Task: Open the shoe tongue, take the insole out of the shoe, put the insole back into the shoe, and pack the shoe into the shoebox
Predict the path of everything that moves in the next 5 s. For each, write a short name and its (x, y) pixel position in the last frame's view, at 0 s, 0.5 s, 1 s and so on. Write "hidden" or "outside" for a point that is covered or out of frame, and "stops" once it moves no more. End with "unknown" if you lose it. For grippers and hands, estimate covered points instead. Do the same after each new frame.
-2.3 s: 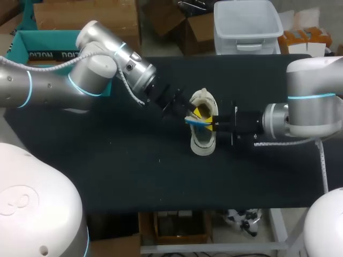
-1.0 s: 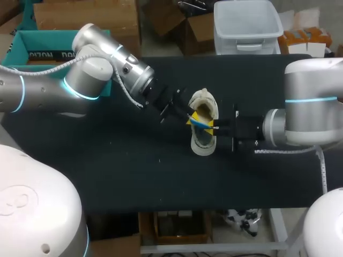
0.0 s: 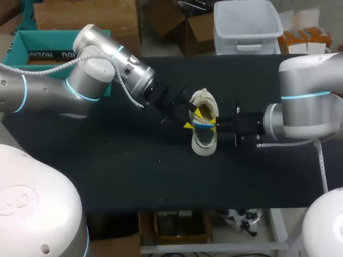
robot's left gripper: (196, 120) (196, 122) (196, 121) (197, 119) (198, 121) (199, 121) (197, 120) (186, 109) (177, 105) (170, 103) (157, 100)
robot's right gripper: (212, 127) (212, 128) (210, 131) (211, 128) (211, 128) (211, 131) (212, 132) (210, 136) (211, 137) (207, 132) (204, 135)

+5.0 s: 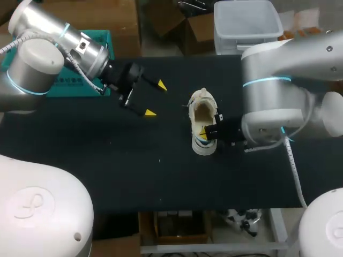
robot's left gripper: (157, 100) (150, 105) (152, 104) (150, 112) (148, 113) (157, 113) (167, 118) (177, 121) (186, 121) (187, 116) (189, 113)
robot's right gripper: (204, 135) (202, 140) (203, 136) (219, 128) (223, 121) (229, 119) (242, 114) (247, 112) (255, 114) (259, 117) (266, 118)

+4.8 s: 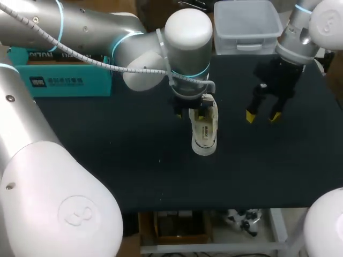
white and black sneaker: (204, 122) (202, 122) (190, 112) (176, 92) (162, 71) (146, 59) (117, 46) (84, 34) (63, 34) (61, 46) (65, 55)
white and blue insole: (203, 125) (202, 125) (189, 116) (173, 97) (156, 76) (139, 63) (110, 50) (77, 38) (57, 38) (55, 49) (59, 57)
robot's left gripper: (190, 113) (189, 112) (187, 103) (173, 82) (157, 56) (141, 43) (117, 29) (74, 14) (53, 15) (55, 29) (61, 43)
robot's right gripper: (262, 117) (270, 119) (272, 119) (271, 115) (274, 118) (272, 116) (272, 106) stops

